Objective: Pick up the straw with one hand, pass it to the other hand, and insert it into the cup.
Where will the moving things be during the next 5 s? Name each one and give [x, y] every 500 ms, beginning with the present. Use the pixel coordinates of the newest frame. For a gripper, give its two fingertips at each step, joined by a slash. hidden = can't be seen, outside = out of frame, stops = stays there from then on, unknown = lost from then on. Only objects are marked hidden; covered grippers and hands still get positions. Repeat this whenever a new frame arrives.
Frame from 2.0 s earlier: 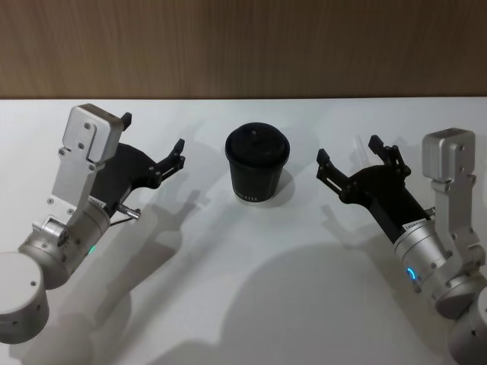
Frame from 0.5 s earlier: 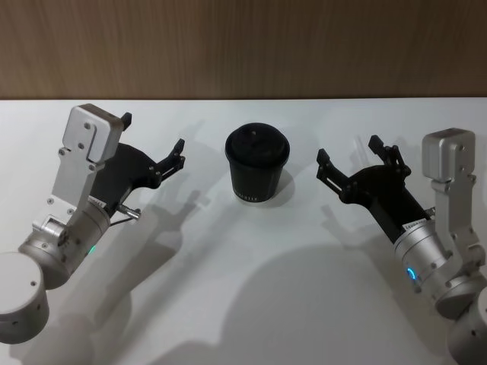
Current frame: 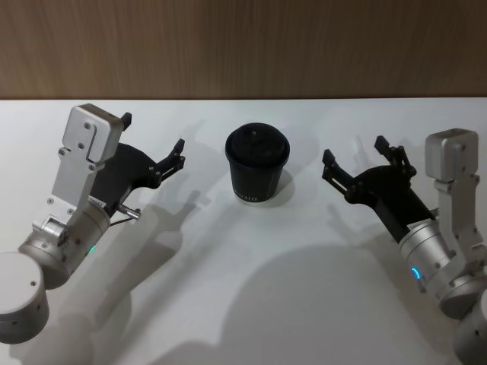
robot's right gripper: [329, 155]/[380, 141] [353, 162]/[405, 149] [352, 170]/[402, 158] [354, 178]/[402, 168] [356, 186]/[403, 176] [355, 191]/[402, 182] [354, 196]/[400, 187] [355, 197]/[397, 189] [365, 195]/[387, 191] [376, 195]/[379, 194] [378, 190]/[379, 189]

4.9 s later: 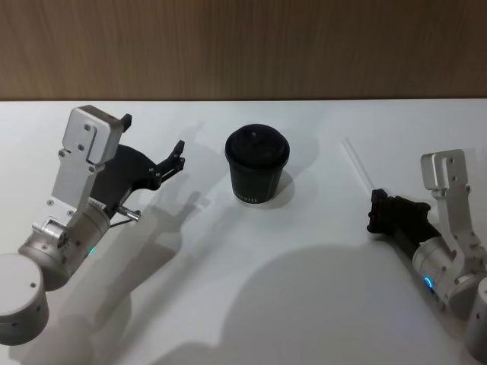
translucent white straw: [371, 183] [371, 157] [358, 122] [326, 101] [296, 87] [280, 81] [274, 80] stops
robot's left gripper: [129, 117]/[180, 143] [129, 117]/[180, 143] [129, 117]/[180, 143] [129, 117]/[180, 143] [129, 117]/[180, 143] [130, 117]/[181, 143] [138, 118]/[186, 144] [149, 113]/[192, 136] [169, 95]/[203, 112] [207, 79]/[236, 87] [221, 81]/[252, 83]
robot's right gripper: [377, 193]/[379, 193] [379, 169]/[381, 169] [371, 139]/[373, 138] [346, 119]/[348, 117] [316, 110]/[318, 108] [305, 107]/[307, 105] [301, 106]/[303, 104] stops

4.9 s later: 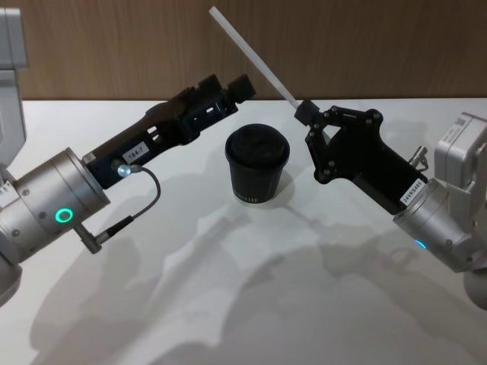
robot's left gripper: [219, 80]/[250, 83] [234, 84]/[266, 84] [245, 82]/[277, 79] [254, 80]/[285, 75] [262, 75]/[294, 69] [271, 71]/[293, 67] [277, 71]/[283, 70] [278, 72]/[280, 71] [277, 72]/[278, 72] [276, 72]/[278, 71] [271, 63]/[273, 63]
robot's right gripper: [300, 106]/[302, 104] [300, 106]/[302, 104] [300, 106]/[302, 104] [300, 106]/[302, 104] [300, 106]/[302, 104] [300, 106]/[302, 104] [300, 106]/[302, 104] [300, 106]/[302, 104] [300, 106]/[302, 103] [288, 112]/[308, 91] [277, 124]/[318, 81]

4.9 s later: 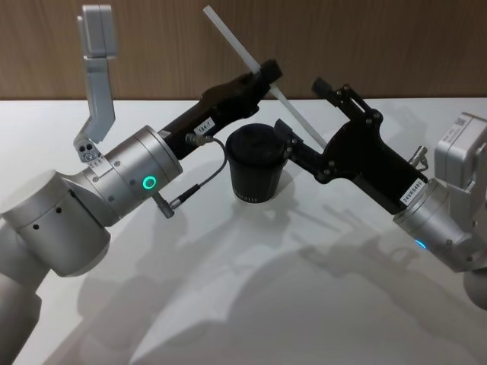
translucent white straw: [268, 79] [257, 71] [246, 62] [244, 59] [243, 56] [242, 54] [243, 55] [242, 59] [243, 64] [246, 98] [247, 122]
robot's left gripper: [273, 65]/[275, 65] [258, 51]/[260, 52] [251, 45]/[252, 46] [254, 45]/[256, 47] [251, 45]/[253, 46] [249, 47]/[251, 48] [250, 49]/[252, 51] [249, 53]/[251, 54] [250, 57]/[252, 59] [249, 54]/[259, 62] [241, 47]/[272, 68]

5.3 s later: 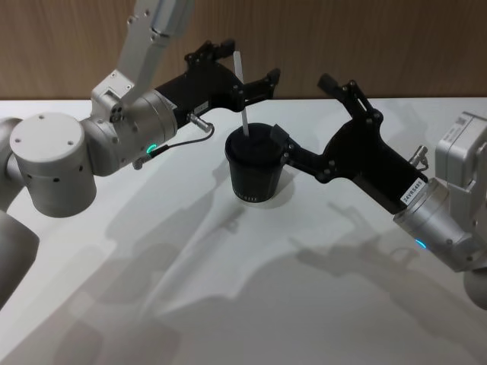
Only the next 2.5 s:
robot's left gripper: [233, 43]/[276, 73] [225, 48]/[270, 79] [231, 53]/[276, 86] [233, 57]/[279, 92] stops
robot's right gripper: [275, 127]/[322, 78] [286, 97]/[336, 54] [291, 69]/[341, 36] [268, 76]/[315, 44] [253, 82]/[299, 48] [249, 84]/[295, 50]

